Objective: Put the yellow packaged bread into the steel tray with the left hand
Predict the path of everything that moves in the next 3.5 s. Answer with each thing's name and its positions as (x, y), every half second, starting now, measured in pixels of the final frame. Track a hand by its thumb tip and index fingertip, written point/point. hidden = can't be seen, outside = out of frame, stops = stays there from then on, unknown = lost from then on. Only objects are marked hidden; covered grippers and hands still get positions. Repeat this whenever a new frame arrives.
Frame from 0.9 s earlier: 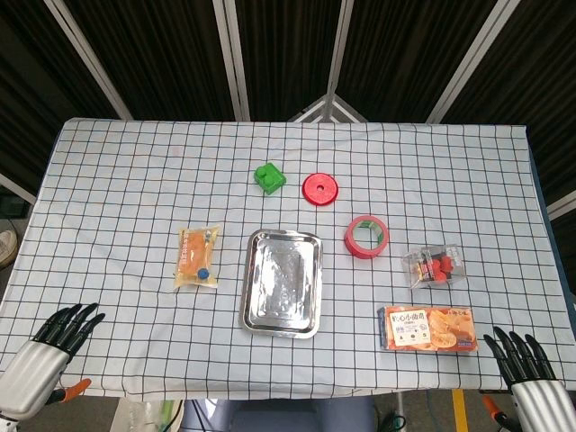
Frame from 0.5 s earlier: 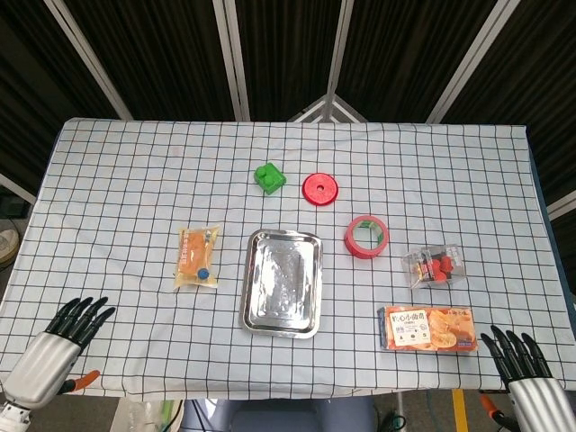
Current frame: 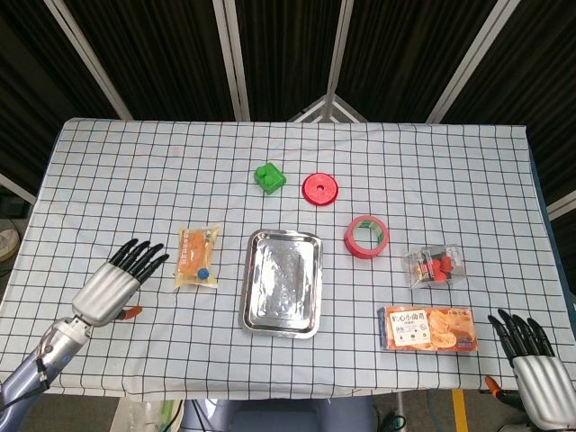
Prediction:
yellow packaged bread: (197, 257) (197, 257) (195, 258) (199, 258) (214, 253) (251, 260) (296, 279) (298, 280)
left robot hand: (141, 309)/(168, 256) (166, 289)/(198, 242) (177, 284)/(210, 241) (185, 283)/(215, 244) (199, 274)/(229, 234) (239, 279)/(269, 240) (286, 301)/(319, 261) (275, 308)/(304, 263)
right robot hand: (487, 377)/(489, 316) (502, 363)/(511, 303) (504, 360)/(514, 300) (505, 360)/(516, 300) (504, 361)/(514, 300) (506, 362)/(517, 301) (514, 364)/(526, 303) (507, 369)/(517, 308)

